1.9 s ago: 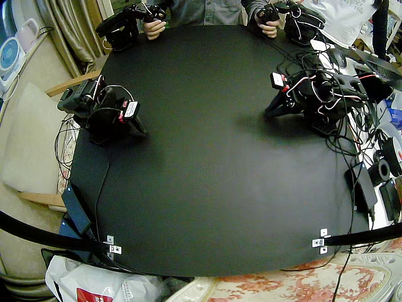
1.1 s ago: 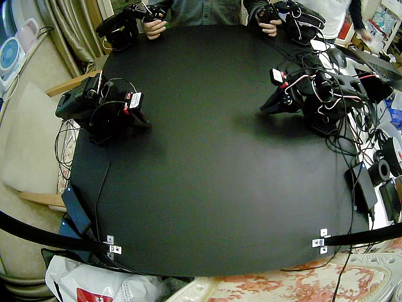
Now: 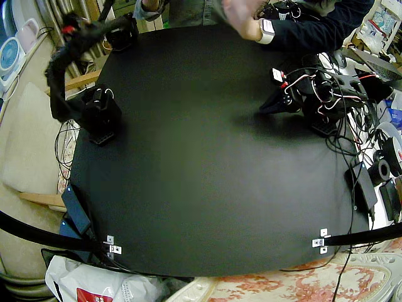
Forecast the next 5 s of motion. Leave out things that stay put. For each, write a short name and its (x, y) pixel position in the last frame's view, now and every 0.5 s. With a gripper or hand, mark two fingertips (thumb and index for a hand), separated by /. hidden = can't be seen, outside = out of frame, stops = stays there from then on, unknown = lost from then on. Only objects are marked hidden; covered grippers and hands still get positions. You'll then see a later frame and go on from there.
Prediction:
left gripper: (131, 19)/(129, 16) (146, 36)/(145, 33) (153, 30)/(152, 28) (141, 21)/(139, 18) (140, 26)/(139, 22) (144, 35)/(143, 30) (137, 15)/(134, 12) (153, 42)/(151, 38) (162, 80)/(161, 76) (167, 112)/(166, 108) (156, 123)/(156, 120)
waving hand with watch on the right: (242, 4)/(225, 1) (200, 3)/(214, 0) (206, 22)/(216, 20) (218, 36)/(229, 80) (209, 17)/(212, 20) (223, 30)/(252, 80) (205, 7)/(214, 0) (202, 8)/(212, 0) outside outside outside
waving hand with red bracelet on the left: outside outside outside outside outside outside outside outside outside (243, 26)/(240, 22) (247, 59)/(250, 46)

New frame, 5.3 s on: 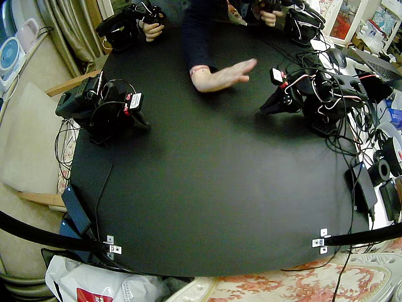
right gripper: (261, 114)/(260, 109) (258, 80)/(256, 76) (255, 69)/(254, 63) (254, 73)/(252, 65) (253, 66)/(252, 58) (255, 41)/(254, 35) (263, 59)/(260, 51) (281, 29)/(280, 24) (290, 16)/(288, 11) (273, 34)/(269, 31) (270, 63)/(267, 59)
waving hand with red bracelet on the left: (249, 79)/(256, 60) (236, 53)/(235, 27) (216, 39)/(199, 20) (191, 33)/(154, 30) (175, 36)/(130, 52) (173, 52)/(138, 89) (237, 18)/(221, 0) (249, 22)/(248, 0) (243, 3)/(215, 1) (235, 5)/(185, 18) outside

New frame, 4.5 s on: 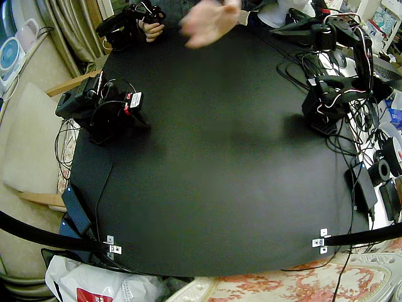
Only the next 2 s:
right gripper: (273, 34)/(269, 31) (270, 63)/(267, 59) (267, 91)/(264, 87) (265, 110)/(261, 105) (262, 114)/(260, 109)
waving hand with watch on the right: outside outside outside (361, 28)/(371, 35) (357, 43)/(370, 57)

